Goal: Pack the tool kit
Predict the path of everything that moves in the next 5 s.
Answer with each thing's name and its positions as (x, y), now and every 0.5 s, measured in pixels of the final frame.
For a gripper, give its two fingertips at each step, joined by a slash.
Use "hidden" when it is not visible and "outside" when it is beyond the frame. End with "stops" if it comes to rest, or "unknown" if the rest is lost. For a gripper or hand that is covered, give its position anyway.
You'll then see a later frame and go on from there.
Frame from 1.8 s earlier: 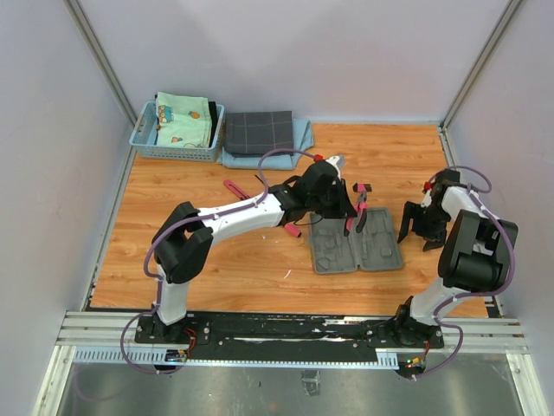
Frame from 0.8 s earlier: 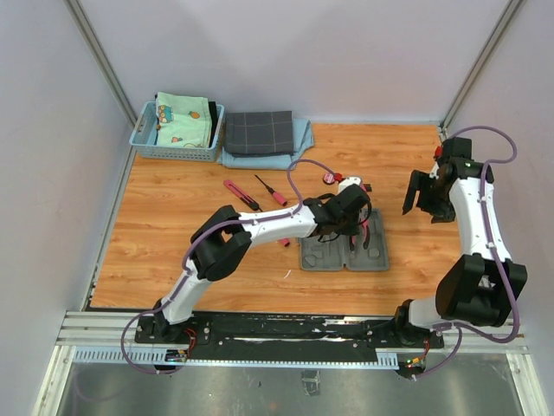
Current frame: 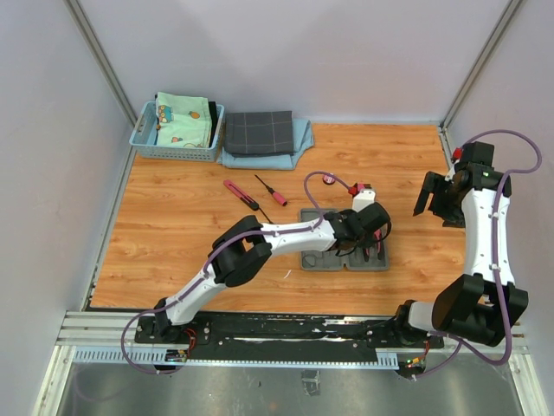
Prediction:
robot's left gripper: (367, 238)/(369, 238) (365, 238)/(374, 240) (365, 231)/(380, 235) (335, 171)/(351, 172) (321, 178)/(335, 179) (316, 176)/(330, 177) (315, 179)/(329, 180) (316, 179)/(329, 180) (312, 177)/(327, 179) (276, 172)/(299, 170) (238, 183)/(261, 175)
robot's right gripper: (416, 214)/(443, 224) (418, 210)/(444, 220) (413, 209)/(438, 219) (400, 225)/(412, 229) (382, 244)/(387, 246) (378, 244)/(381, 245) (380, 246)/(386, 247) (379, 249)/(385, 251) (376, 239)/(388, 242) (367, 194)/(386, 198) (303, 172)/(321, 165)

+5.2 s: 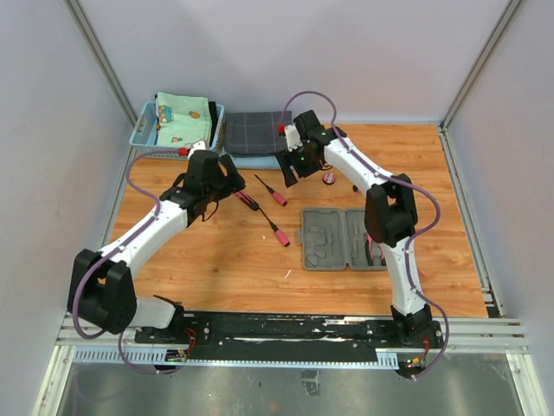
pink-handled screwdriver: (271, 191) (271, 191) (271, 191) (273, 189) (288, 175) (344, 201) (358, 228) (359, 237) stops
robot's right gripper: (288, 185)/(303, 177) (271, 201)/(284, 190) (275, 198)/(280, 193) (276, 198)/(279, 194) (285, 176)/(289, 172) (347, 211)/(352, 210) (358, 238)/(364, 237) (359, 247)/(365, 247) (358, 249)/(363, 248) (351, 248)/(369, 246) (353, 232)/(363, 232)

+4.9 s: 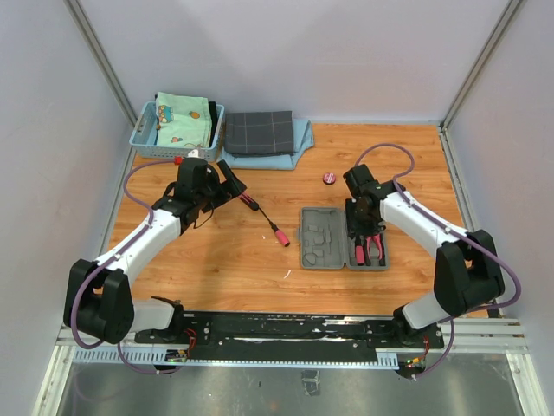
pink-handled screwdriver: (274, 227) (274, 227) (274, 227) (274, 227) (275, 227) (279, 219) (282, 188) (266, 143) (262, 132) (257, 127) (253, 125)
robot's left gripper: (221, 198)/(244, 185) (221, 198)/(244, 185) (218, 194)/(241, 181) (211, 192)/(235, 179) (210, 194)/(233, 180) (207, 192)/(231, 179) (208, 180)/(234, 175) (222, 157)/(252, 164) (226, 149)/(259, 162) (228, 133)/(262, 145) (230, 130)/(264, 143)
robot's right gripper: (353, 237)/(364, 236) (314, 202)/(324, 199) (283, 230)/(292, 224) (276, 230)/(283, 223) (273, 237)/(281, 230) (277, 223)/(278, 222) (284, 172)/(285, 172) (264, 138)/(265, 139) (262, 127)/(262, 128) (257, 126)/(257, 127) (251, 123)/(250, 124)

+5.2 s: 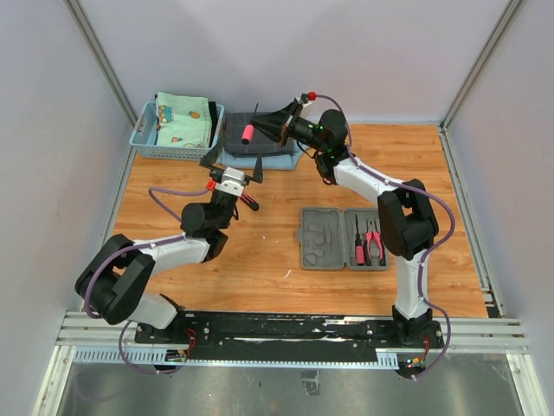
pink-handled screwdriver: (251, 125) (250, 131) (251, 135) (252, 138) (254, 140) (256, 142) (260, 147) (266, 149) (271, 155) (282, 171) (292, 184)
robot's left gripper: (228, 132)/(263, 144) (239, 134)/(263, 143) (240, 138)/(262, 147) (245, 140)/(261, 147) (247, 141)/(260, 146) (250, 142)/(257, 145) (253, 149)/(260, 153) (261, 150)/(268, 153) (272, 145)/(278, 147) (282, 169)/(287, 169) (282, 172)/(286, 170)
robot's right gripper: (251, 120)/(250, 121) (249, 128)/(249, 129) (249, 130)/(249, 131) (251, 125)/(251, 126) (252, 133)/(252, 134) (253, 133)/(252, 135) (259, 143)/(263, 153) (278, 138)/(286, 145) (308, 163)/(324, 154) (301, 176)/(314, 162) (293, 182)/(304, 169)

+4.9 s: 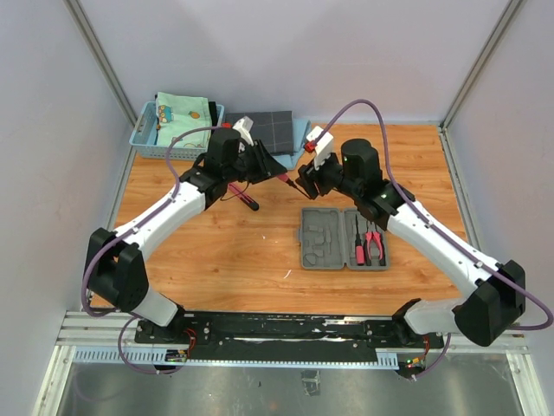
pink-handled screwdriver: (291, 184) (297, 184) (300, 185) (302, 183) (304, 184) (313, 191) (339, 209) (350, 223) (351, 230) stops
robot's left gripper: (281, 171)/(286, 169) (284, 170)/(288, 167) (286, 171)/(290, 168) (286, 170)/(290, 167) (276, 175)/(294, 162) (242, 154)/(259, 136) (234, 155)/(251, 138) stops
robot's right gripper: (296, 180)/(308, 166) (283, 184)/(292, 173) (283, 181)/(289, 173) (284, 179)/(289, 173) (288, 175)/(292, 170) (300, 183)/(305, 179) (341, 200)/(347, 200) (346, 222)/(352, 222) (348, 227)/(354, 227) stops

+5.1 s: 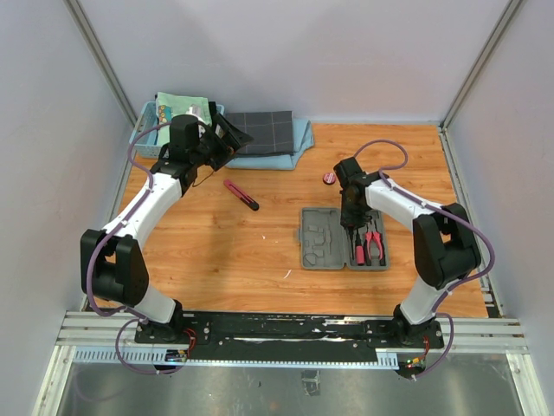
small red and black tape roll: (329, 179) (329, 179) (329, 179) (329, 179) (329, 179) (329, 179) (329, 179) (328, 178) (327, 182) (326, 194) (321, 250)
robot's right gripper: (348, 227)/(354, 227) (348, 227)/(354, 228) (346, 227)/(356, 228) (343, 223)/(354, 224) (334, 157)/(353, 156) (325, 166)/(347, 164) (318, 183)/(337, 180) (320, 181)/(336, 179) (325, 183)/(335, 182) (318, 197)/(329, 195) (316, 249)/(328, 247)

